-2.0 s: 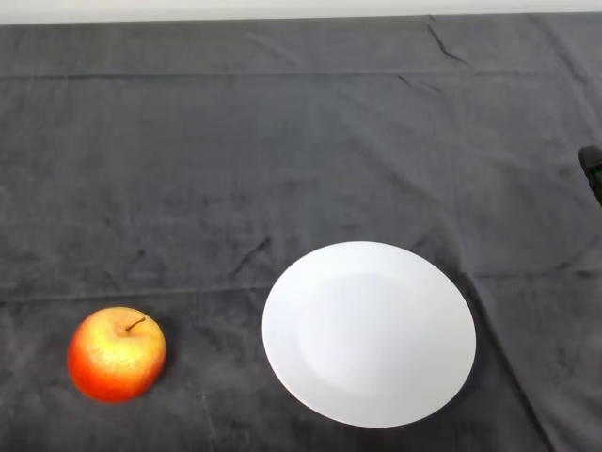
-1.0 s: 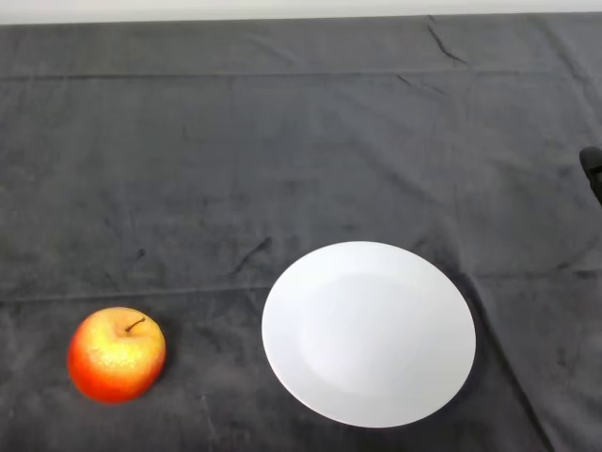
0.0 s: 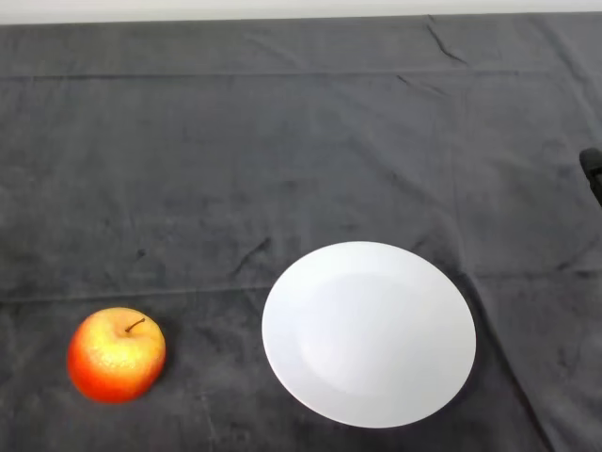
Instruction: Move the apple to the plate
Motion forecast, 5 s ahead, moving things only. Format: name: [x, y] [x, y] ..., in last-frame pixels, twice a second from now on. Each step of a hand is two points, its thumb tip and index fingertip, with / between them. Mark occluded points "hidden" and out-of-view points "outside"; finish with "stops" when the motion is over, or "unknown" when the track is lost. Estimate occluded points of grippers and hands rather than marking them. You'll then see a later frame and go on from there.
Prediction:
red and yellow apple: [117, 354] [117, 354] [117, 354] [117, 354] [129, 343] [118, 331] [127, 315] [156, 283] [264, 263] [325, 281] [368, 289]
left robot hand: outside outside [13, 418]/[0, 234] [72, 425]/[82, 218] [123, 414]/[157, 207] [124, 427]/[172, 219] [145, 366]/[182, 299] [175, 332]/[203, 282] [284, 314]/[319, 266] [336, 334]/[379, 294] [373, 343]/[419, 308]

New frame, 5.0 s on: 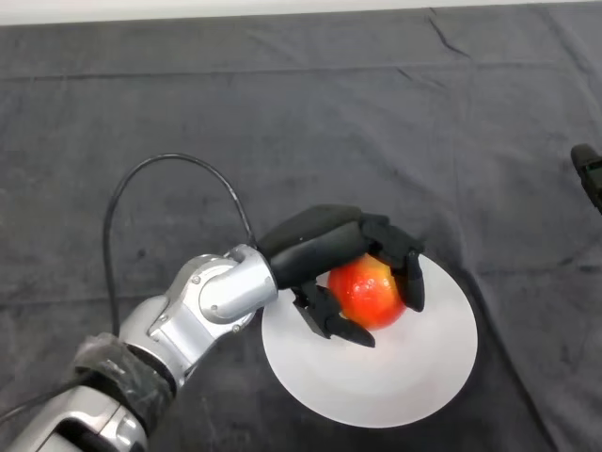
red and yellow apple: [368, 289] [380, 298] [395, 311] [383, 301] [389, 307] [394, 309] [388, 305] [395, 310] [388, 305] stops
left robot hand: [373, 343]/[419, 308] [378, 354]/[442, 304] [357, 370]/[464, 205] [322, 301]/[405, 103] [217, 227]/[188, 0] [47, 137]/[0, 0] outside outside outside outside outside

